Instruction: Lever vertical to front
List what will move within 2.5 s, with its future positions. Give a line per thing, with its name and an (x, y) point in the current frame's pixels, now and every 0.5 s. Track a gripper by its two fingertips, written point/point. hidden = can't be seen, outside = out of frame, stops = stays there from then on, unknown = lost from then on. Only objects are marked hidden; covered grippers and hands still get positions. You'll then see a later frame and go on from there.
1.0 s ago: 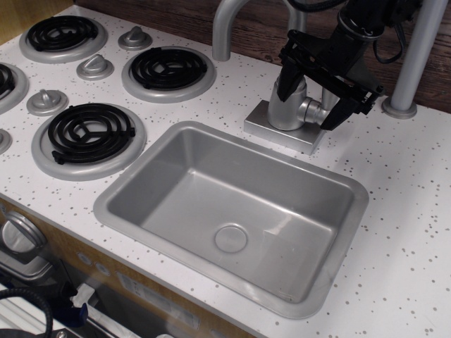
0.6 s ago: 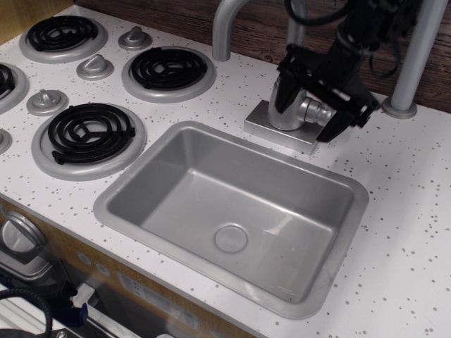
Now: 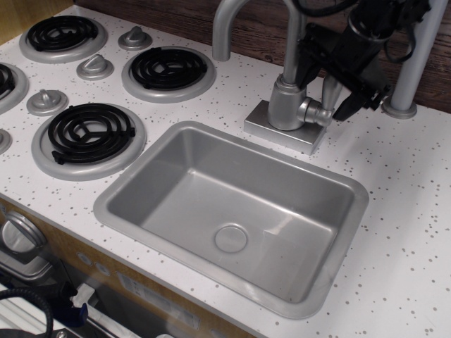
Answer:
silver faucet lever: (329, 96) (329, 97) (328, 98) (320, 115) (316, 126) (316, 126)
black robot gripper: (299, 87)/(338, 119) (314, 73)/(346, 101) (321, 77)/(340, 92) (304, 111)/(324, 126) (297, 132)/(318, 145) (278, 126)/(317, 152)

